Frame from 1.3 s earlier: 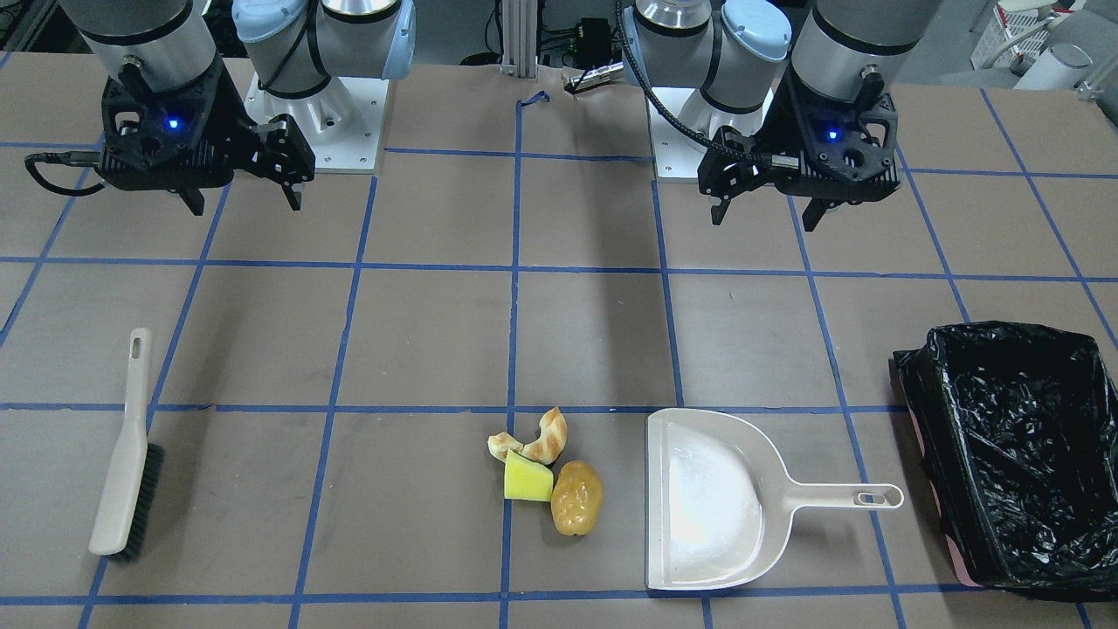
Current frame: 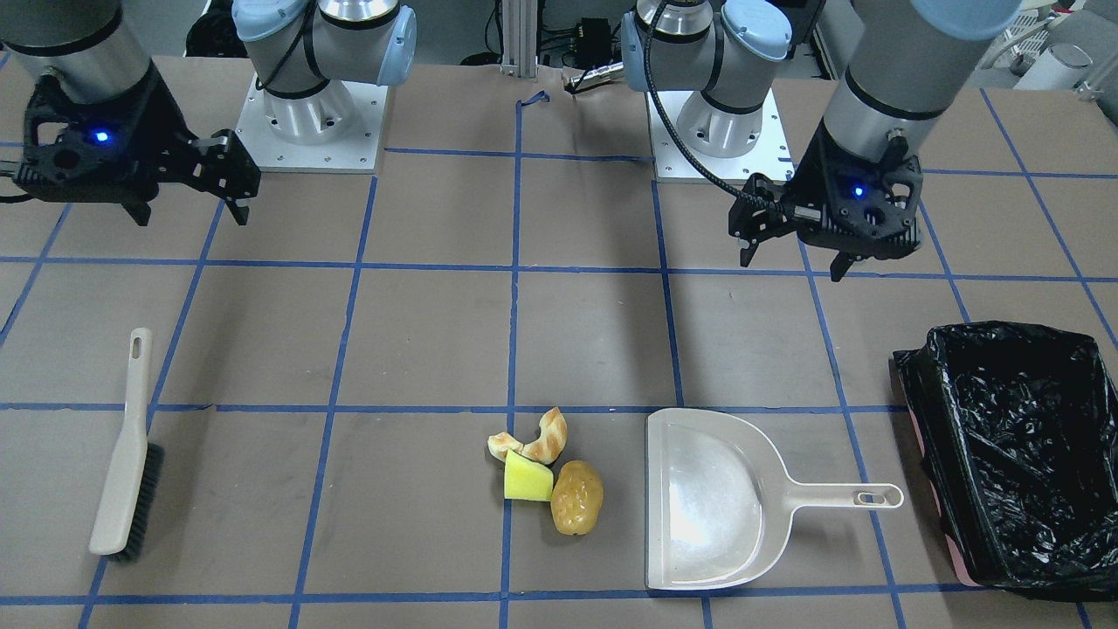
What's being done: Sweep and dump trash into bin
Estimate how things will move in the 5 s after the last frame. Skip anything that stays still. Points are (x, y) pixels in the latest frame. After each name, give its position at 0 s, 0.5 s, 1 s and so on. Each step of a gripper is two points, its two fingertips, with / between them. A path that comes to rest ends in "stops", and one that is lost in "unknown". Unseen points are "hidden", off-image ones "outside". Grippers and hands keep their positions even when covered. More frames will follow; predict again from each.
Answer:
white hand brush: (128, 458) (128, 458) (128, 458) (128, 458) (128, 458) (128, 458) (128, 458) (133, 457) (140, 459) (150, 465) (213, 463)
robot's left gripper: (826, 277)/(744, 263) (845, 344)/(774, 300) (850, 402)/(807, 337) (855, 464)/(829, 394) (882, 505)/(863, 435) (884, 517)/(863, 448) (873, 524)/(853, 455) (867, 528)/(849, 461) (855, 529)/(839, 467) (849, 526)/(835, 472) (845, 517)/(836, 480)
robot's right gripper: (240, 221)/(149, 221) (133, 246)/(41, 252) (116, 304)/(31, 313) (150, 341)/(74, 349) (169, 354)/(99, 362) (176, 361)/(111, 369) (175, 363)/(119, 370) (168, 365)/(128, 370) (158, 367)/(139, 369) (170, 373)/(150, 374) (260, 379)/(241, 377)

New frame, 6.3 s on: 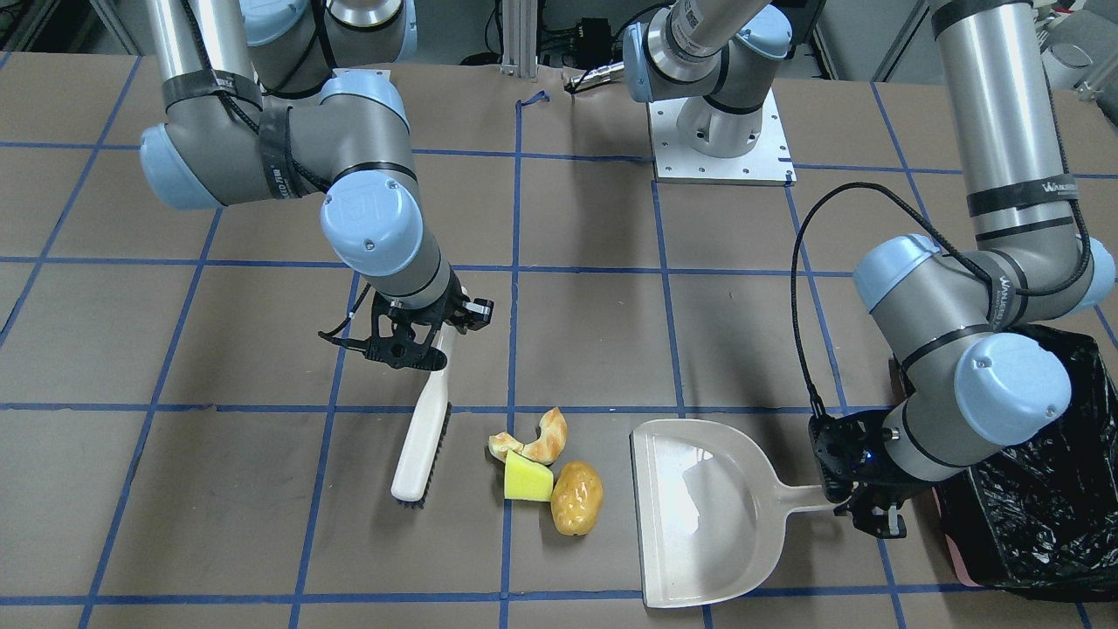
white hand brush: (426, 425) (453, 429) (479, 434) (506, 438) (550, 445) (596, 452) (637, 458) (676, 463) (667, 445) (620, 410) (581, 377)
curved croissant: (531, 439) (535, 440) (539, 441) (543, 442) (566, 453) (591, 464) (614, 454) (636, 432) stops
yellow-green sponge: (528, 477) (530, 479) (532, 480) (534, 482) (578, 490) (625, 499) (662, 504) (693, 507) (687, 510) stops
golden-brown potato: (576, 498) (578, 499) (580, 499) (582, 500) (626, 511) (674, 524) (706, 537) (730, 550) stops
robot's right gripper: (464, 327)/(446, 324) (485, 324)/(468, 321) (517, 336)/(499, 333) (540, 341)/(523, 338) (581, 355)/(564, 351) (626, 357)/(608, 354) (673, 358)/(654, 356) (705, 353)/(686, 351) (706, 338)/(686, 336) (661, 316)/(643, 311) (641, 288)/(625, 279)

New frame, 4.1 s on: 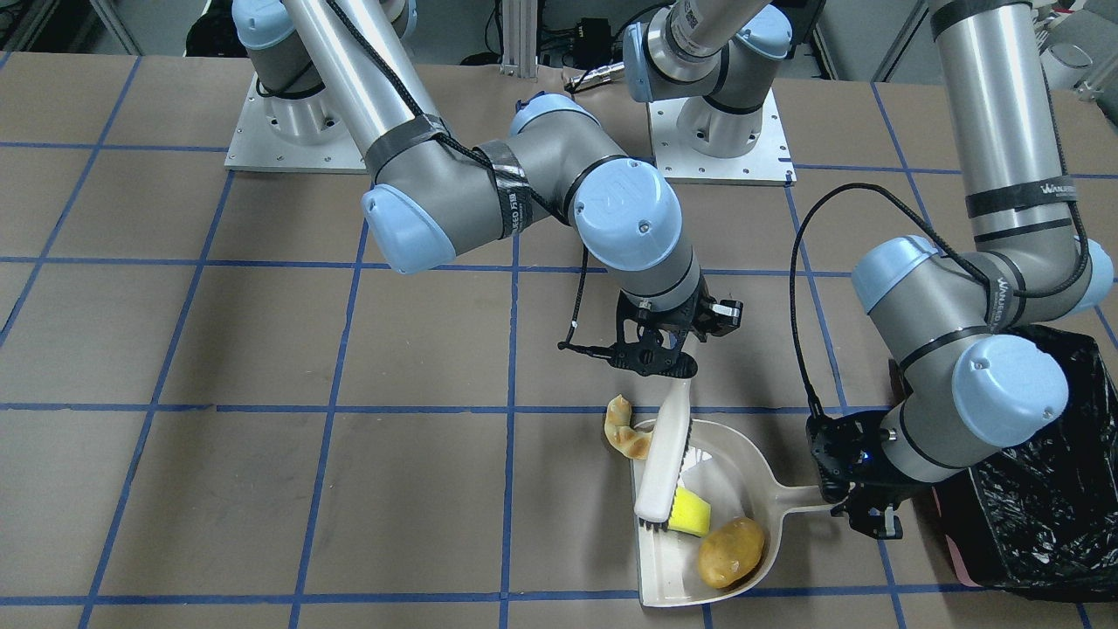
white hand brush: (666, 442) (614, 405) (582, 376) (596, 365) (609, 353) (628, 362) (660, 378) (693, 394) (677, 386) (642, 369) (550, 380)
white dustpan: (728, 510) (728, 510) (728, 510) (728, 510) (728, 510) (728, 510) (728, 510) (728, 510) (731, 510) (734, 510) (769, 500)
curved croissant: (636, 432) (636, 432) (636, 432) (636, 432) (636, 432) (641, 434) (662, 444) (684, 455) (692, 458) (695, 459) (727, 449)
yellow-green sponge: (687, 510) (683, 509) (681, 508) (681, 508) (681, 508) (682, 509) (685, 511) (687, 513) (690, 513) (694, 511) (730, 501)
golden-brown potato: (730, 550) (730, 550) (730, 550) (730, 550) (730, 550) (730, 551) (730, 552) (730, 553) (733, 553) (738, 553) (780, 541)
robot's left gripper: (831, 512)/(825, 487) (829, 512)/(823, 487) (829, 511)/(823, 486) (830, 511)/(824, 486) (830, 511)/(823, 486) (830, 511)/(823, 487) (830, 511)/(823, 487) (830, 511)/(823, 487) (830, 511)/(824, 486) (832, 511)/(826, 486) (857, 507)/(849, 482)
robot's right gripper: (702, 335)/(682, 332) (655, 314)/(637, 308) (642, 283)/(627, 273) (657, 262)/(643, 253) (670, 277)/(655, 268) (688, 290)/(673, 282) (715, 302)/(699, 294) (746, 320)/(729, 312) (762, 308)/(744, 299) (741, 273)/(723, 263) (625, 310)/(607, 300)

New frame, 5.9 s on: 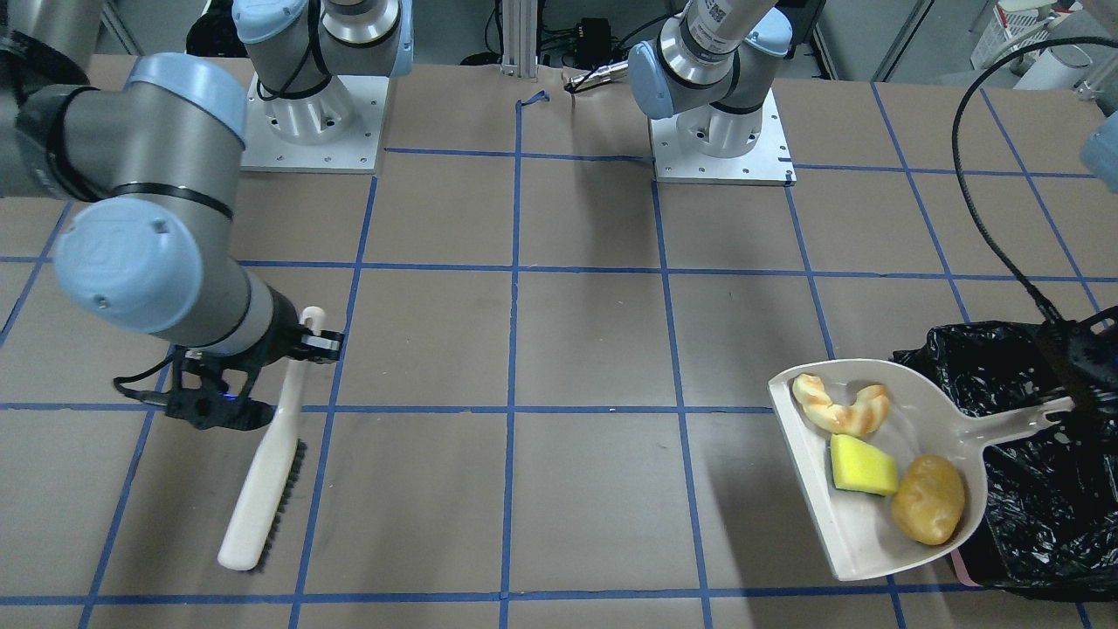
white hand brush: (272, 454) (189, 450) (109, 446) (124, 455) (123, 462) (122, 466) (123, 469) (124, 472) (129, 466) (135, 459) (136, 458)
white dustpan: (898, 463) (976, 434) (1053, 404) (1097, 362) (1103, 345) (1106, 342) (1107, 341) (1104, 339) (1109, 341) (1115, 344) (1116, 347)
curved croissant: (840, 407) (917, 382) (992, 357) (1028, 323) (1032, 307) (1041, 303) (1052, 303) (1060, 306) (1070, 316) (1079, 326) (1053, 349)
yellow-green sponge: (863, 465) (950, 437) (1035, 409) (1068, 373) (1067, 356) (1068, 353) (1057, 354) (1026, 358) (1034, 360) (1042, 363) (1037, 378)
golden-brown potato: (929, 500) (1017, 466) (1103, 432) (1116, 395) (1116, 379) (1116, 382) (1109, 388) (1085, 393) (1092, 396) (1099, 399) (1068, 417)
robot's left gripper: (1029, 442)/(1013, 415) outside/(1110, 363) outside outside outside outside outside outside outside outside outside
robot's right gripper: (327, 354)/(306, 350) (202, 348)/(180, 346) (153, 352)/(133, 351) (161, 363)/(141, 362) (158, 369)/(138, 370) (160, 373)/(140, 372) (162, 379)/(143, 378) (161, 380)/(142, 380) (163, 385)/(124, 384) (138, 373)/(60, 369) (85, 312)/outside

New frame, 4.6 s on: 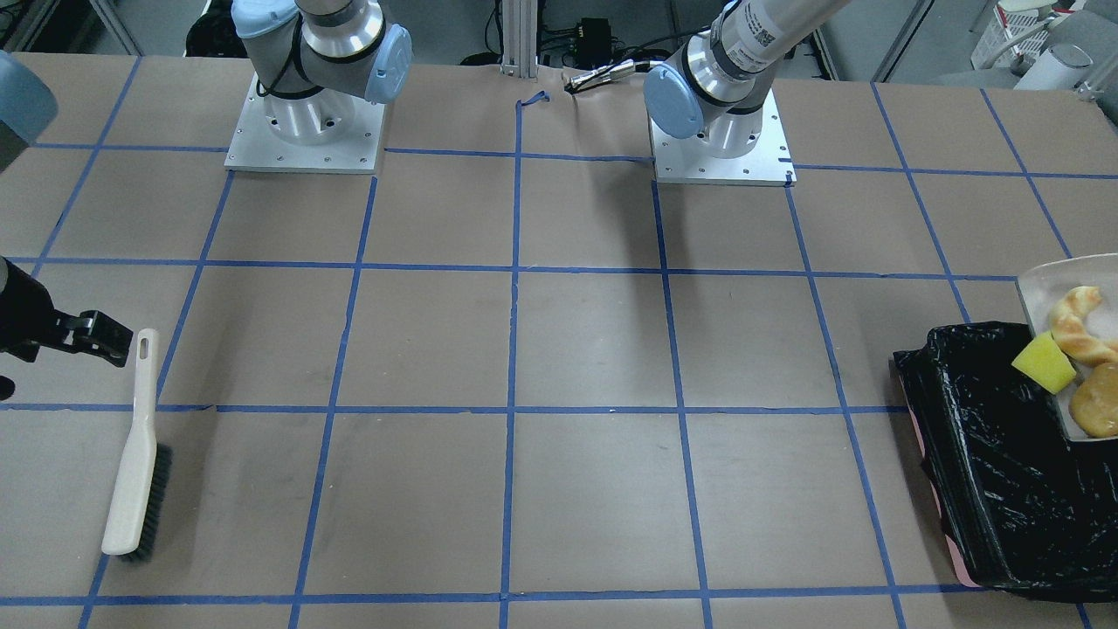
white dustpan: (1116, 344) (1116, 348) (1116, 352) (1116, 356) (1115, 367) (1069, 414) (944, 455) (815, 495) (766, 506) (750, 505) (734, 504)
curved croissant: (1081, 328) (1044, 356) (1006, 383) (976, 405) (976, 405) hidden hidden (976, 405) hidden hidden hidden
yellow-green sponge: (1045, 363) (1035, 383) (1025, 402) (1017, 418) (1017, 418) hidden hidden hidden hidden hidden hidden
golden-brown potato: (1101, 400) (1058, 423) (1015, 446) (980, 465) (980, 465) (980, 465) hidden hidden hidden hidden hidden
robot's left gripper: outside outside outside outside outside outside outside/(1105, 444) (935, 512)/(925, 484) (866, 529)/(859, 502) (851, 530)/(845, 504) (839, 518)/(834, 493)
robot's right gripper: (123, 360)/(41, 355) (96, 301)/outside (222, 291)/(120, 292) (302, 280)/(208, 292) (290, 277)/(195, 287) (290, 264)/(195, 273) stops

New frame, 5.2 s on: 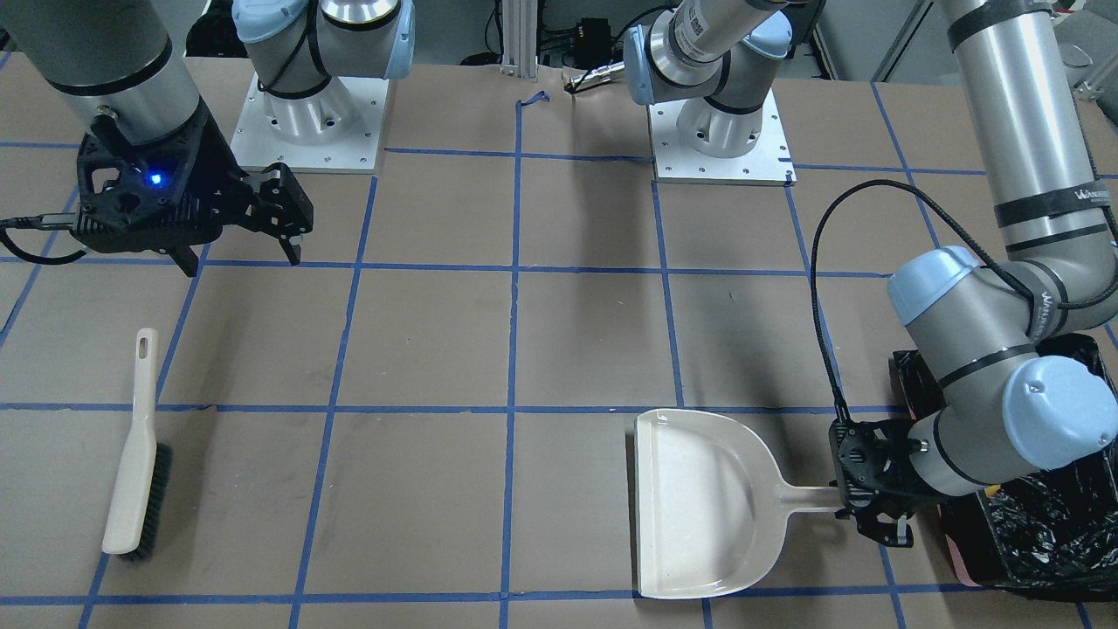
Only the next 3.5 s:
robot's left gripper: (836, 515)/(831, 489) (839, 516)/(833, 485) (887, 501)/(862, 436) (919, 419)/(863, 359) (867, 339)/(788, 307) (845, 265)/(760, 258) (837, 253)/(754, 251) (840, 249)/(756, 246)

